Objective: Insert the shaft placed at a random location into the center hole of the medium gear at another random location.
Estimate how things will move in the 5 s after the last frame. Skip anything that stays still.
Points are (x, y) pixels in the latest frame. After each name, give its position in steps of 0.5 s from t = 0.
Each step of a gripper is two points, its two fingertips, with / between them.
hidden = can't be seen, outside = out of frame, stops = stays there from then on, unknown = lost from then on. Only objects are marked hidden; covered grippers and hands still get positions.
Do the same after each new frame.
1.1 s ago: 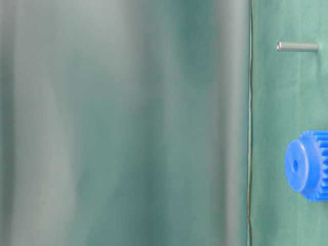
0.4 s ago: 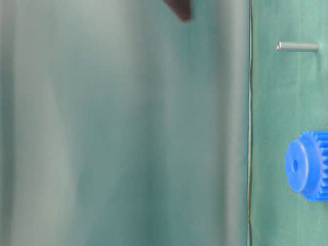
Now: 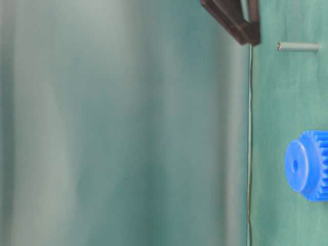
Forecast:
silver metal shaft: (298, 47) (298, 47) (298, 47) (273, 49) (248, 51) (241, 91) (240, 142) (244, 165) (244, 165) (264, 167) (275, 167)
black robot gripper: (256, 44)/(243, 43) (288, 55)/(275, 52) (284, 54)/(279, 53) (259, 56)/(254, 55) (233, 58)/(229, 56) (226, 98)/(222, 96) (223, 150)/(220, 147) (227, 172)/(224, 169) (227, 173)/(224, 170) (246, 176)/(243, 173) (258, 177)/(255, 174)

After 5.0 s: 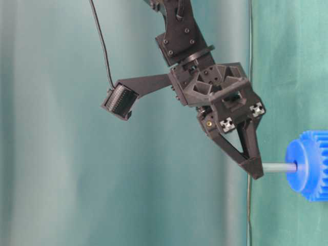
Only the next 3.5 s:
silver metal shaft: (276, 167) (276, 168) (250, 168) (271, 166) (288, 166) (302, 166) (306, 168) hidden
black robot gripper: (258, 177)/(255, 174) (258, 177)/(255, 174) (232, 176)/(229, 173) (254, 175)/(251, 172) (272, 176)/(268, 173) (287, 177)/(283, 174) (291, 178)/(287, 175) (300, 182)/(282, 171)

